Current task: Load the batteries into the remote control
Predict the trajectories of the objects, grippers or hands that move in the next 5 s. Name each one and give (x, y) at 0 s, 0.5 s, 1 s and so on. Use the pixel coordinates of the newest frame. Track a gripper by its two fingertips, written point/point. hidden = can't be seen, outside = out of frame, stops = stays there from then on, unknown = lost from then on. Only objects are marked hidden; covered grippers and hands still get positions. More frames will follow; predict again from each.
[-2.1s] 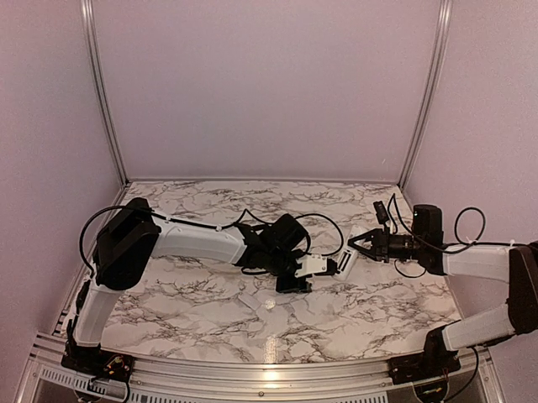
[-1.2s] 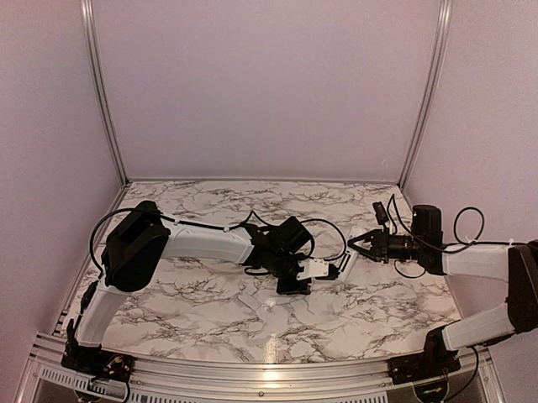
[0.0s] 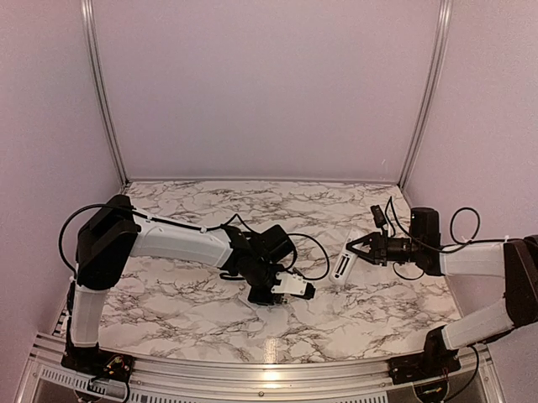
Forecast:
white remote control: (347, 257) (347, 257) (346, 250) (346, 245) stops
robot's left gripper: (280, 296)/(278, 303) (269, 274)/(267, 295) (231, 201)/(263, 221) (257, 257)/(290, 244) (266, 296)/(286, 285) (271, 300)/(286, 292) (270, 302)/(283, 296) (272, 296)/(281, 292) (273, 291)/(278, 289) (269, 290)/(282, 288) (275, 296)/(287, 295)
robot's right gripper: (348, 246)/(349, 248) (347, 246)/(348, 248) (346, 233)/(347, 235) stops

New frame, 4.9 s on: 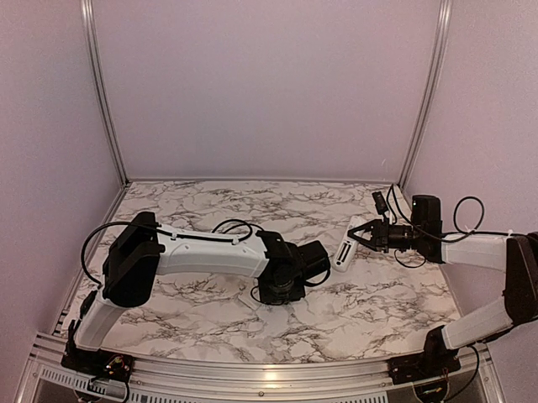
white remote control: (349, 244) (349, 244) (348, 245) (344, 248) (344, 248) (335, 252) (319, 260) (302, 276) (293, 280) (290, 281) (288, 282)
black and gold battery: (284, 301) hidden hidden hidden hidden hidden (282, 251) (290, 279) (287, 286) (284, 286) (281, 287)
robot's left gripper: (275, 296)/(287, 295) (277, 298)/(284, 297) (268, 291)/(271, 291) (265, 290)/(271, 293) (262, 296)/(267, 298) (262, 290)/(265, 291) (279, 258)/(281, 258) (288, 286)/(290, 286) (283, 291)/(286, 291) (279, 288)/(282, 288) (278, 287)/(281, 287)
robot's right gripper: (349, 233)/(351, 235) (349, 233)/(351, 235) (348, 234)/(349, 236) (344, 237)/(344, 239) (344, 237)/(344, 238) (339, 238)/(339, 240) (319, 247)/(320, 250) (301, 264)/(302, 267) (294, 265)/(295, 268) (290, 266)/(291, 270) (289, 266)/(290, 270)

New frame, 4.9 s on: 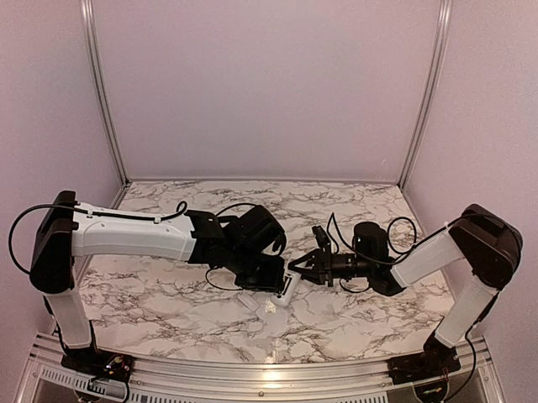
white remote control: (288, 282) (287, 282) (286, 282) (286, 283) (287, 284) (284, 288) (281, 290) stops
robot's left gripper: (278, 287)/(281, 287) (275, 285)/(281, 285) (270, 282)/(282, 283) (256, 245)/(271, 248) (252, 252)/(263, 275) (273, 301)/(272, 317) (273, 306)/(272, 318) (274, 308)/(272, 319) (275, 307)/(274, 315) (276, 305)/(275, 310) (273, 306)/(273, 309)
robot's right gripper: (289, 266)/(290, 270) (289, 268)/(290, 271) (288, 267)/(289, 270) (287, 270)/(288, 273) (287, 269)/(287, 273) (283, 276)/(283, 279) (280, 278)/(281, 281) stops

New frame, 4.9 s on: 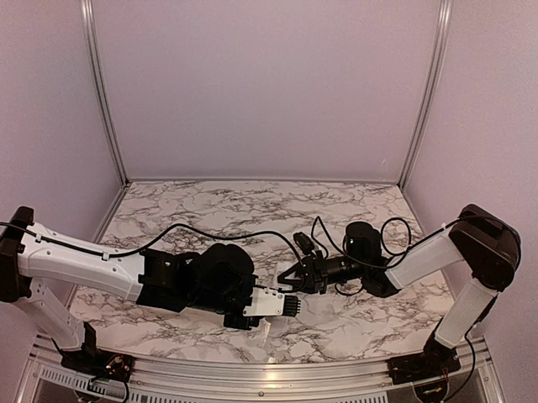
white remote control: (280, 291) (280, 292) (280, 292) (280, 290) (282, 277) (286, 262) (288, 258) (290, 256) (295, 257) (315, 250) (345, 246)
black and gold battery: hidden hidden hidden (273, 298) (276, 286) (279, 273) (281, 271) (283, 269) (288, 270) (307, 259) (336, 254)
robot's left gripper: (274, 307)/(273, 310) (272, 305)/(272, 308) (270, 303)/(270, 309) (256, 285)/(257, 308) (250, 252)/(273, 279) (267, 262)/(280, 272) (274, 266)/(284, 273) (280, 267)/(285, 271) (286, 268)/(290, 271) (272, 245)/(286, 254) (271, 243)/(290, 248)
robot's right gripper: (278, 280)/(279, 283) (279, 279)/(280, 282) (279, 281)/(280, 284) (277, 277)/(278, 279) (281, 261)/(282, 263) (286, 249)/(285, 250) (286, 248)/(286, 248) (288, 244)/(288, 244) (289, 240)/(288, 240) (306, 228)/(306, 229) (346, 226)/(348, 228)

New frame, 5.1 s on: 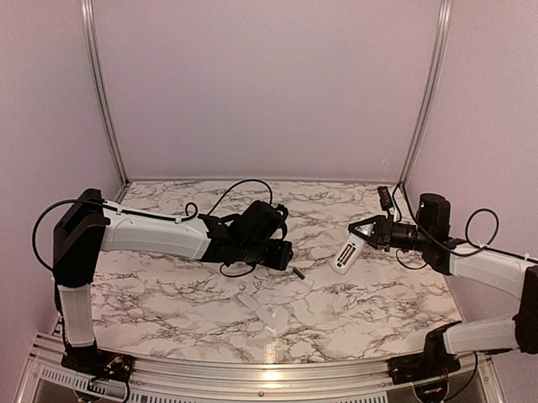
white remote control: (354, 246) (356, 248) (356, 248) (356, 248) (357, 249) (357, 249) (357, 250) (357, 251) (357, 251) (353, 254) (329, 261)
black and gold battery: (345, 254) (347, 255) (347, 255) (347, 255) (348, 256) (348, 257) (348, 257) (348, 259) (348, 259) (343, 261) (320, 269)
black battery: (298, 273) (298, 273) (298, 273) hidden (298, 273) (298, 273) hidden hidden hidden hidden (286, 239)
robot's left gripper: (273, 251)/(292, 256) (282, 261)/(299, 265) (287, 265)/(307, 275) (297, 261)/(303, 281) (305, 264)/(303, 284) (300, 269)/(298, 282) (296, 275)/(296, 278) (264, 279)/(265, 281) (256, 277)/(260, 283) (253, 278)/(254, 280) (285, 241)/(288, 243)
robot's right gripper: (350, 227)/(351, 229) (352, 229)/(353, 231) (352, 229)/(353, 231) (352, 229)/(353, 231) (353, 231)/(354, 233) (353, 231)/(354, 233) (353, 231)/(354, 233) (353, 232)/(354, 234) (353, 232)/(354, 234) (349, 235)/(350, 237) (323, 243)/(324, 245)

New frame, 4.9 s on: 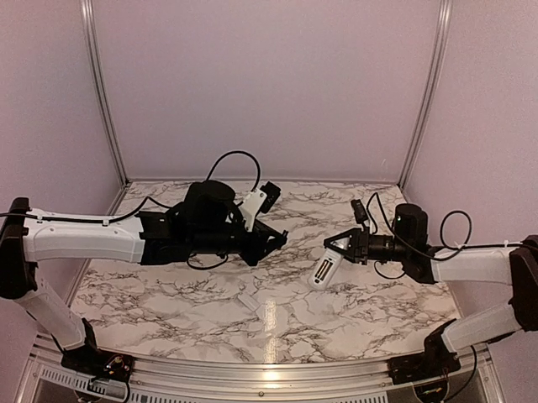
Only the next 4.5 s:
white remote control: (330, 261) (316, 264) (315, 261) (314, 259) (314, 259) (314, 259) (314, 257) stops
black and gold battery: (321, 269) (307, 271) hidden hidden hidden hidden hidden (305, 262) hidden hidden
black battery: (283, 237) (309, 260) (312, 261) (314, 262) hidden hidden hidden (308, 264) hidden hidden
robot's left gripper: (283, 239)/(285, 241) (309, 255)/(311, 257) (314, 262)/(316, 264) (312, 260)/(316, 263) (311, 260)/(317, 264) (311, 260)/(314, 262) (308, 252)/(311, 253) (312, 248)/(314, 250) (311, 249)/(314, 251) (309, 251)/(311, 253)
robot's right gripper: (325, 243)/(326, 245) (309, 244)/(310, 247) (309, 240)/(310, 243) (309, 239)/(310, 242) (309, 238)/(310, 241) (309, 238)/(310, 241) (310, 236)/(310, 239) stops

